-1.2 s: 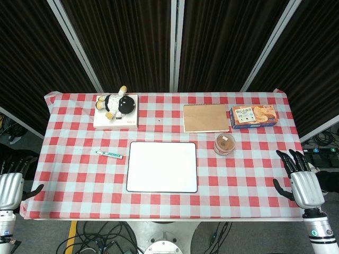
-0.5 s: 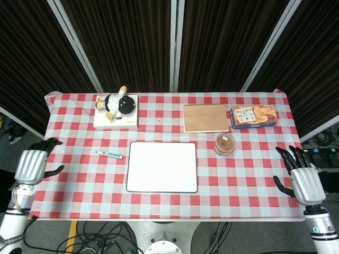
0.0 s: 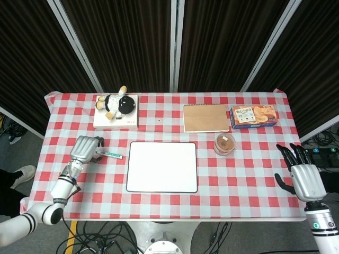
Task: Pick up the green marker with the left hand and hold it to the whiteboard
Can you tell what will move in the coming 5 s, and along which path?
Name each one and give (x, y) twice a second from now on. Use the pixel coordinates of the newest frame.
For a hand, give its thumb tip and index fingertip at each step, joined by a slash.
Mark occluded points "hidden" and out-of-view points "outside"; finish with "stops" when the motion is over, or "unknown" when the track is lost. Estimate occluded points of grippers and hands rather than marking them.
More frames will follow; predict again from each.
green marker: (110, 155) (110, 155) (110, 155) (116, 154) (131, 152) (145, 153) (146, 160) (149, 162) (159, 165) (160, 165) (150, 167)
left robot hand: (101, 158)/(103, 145) (109, 159)/(111, 150) (109, 159)/(112, 151) (115, 157)/(117, 151) (130, 155)/(129, 150) (145, 155)/(143, 150) (146, 163)/(145, 158) (149, 166)/(148, 160) (160, 168)/(158, 162) (160, 168)/(160, 162) (150, 170)/(149, 165)
right robot hand: (276, 174)/(276, 145) (278, 175)/(279, 146) (279, 175)/(280, 146) (280, 176)/(281, 147) (282, 177)/(283, 148) (283, 178)/(285, 149) (282, 179)/(284, 150) (284, 180)/(285, 151) (288, 181)/(290, 152) (287, 180)/(289, 151) (284, 180)/(286, 151)

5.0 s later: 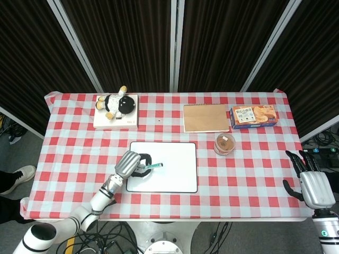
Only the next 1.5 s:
green marker: (150, 167) (156, 169) (156, 163) (141, 151)
left robot hand: (150, 170)/(149, 165) (157, 172)/(156, 167) (156, 166)/(155, 160) (141, 154)/(140, 149)

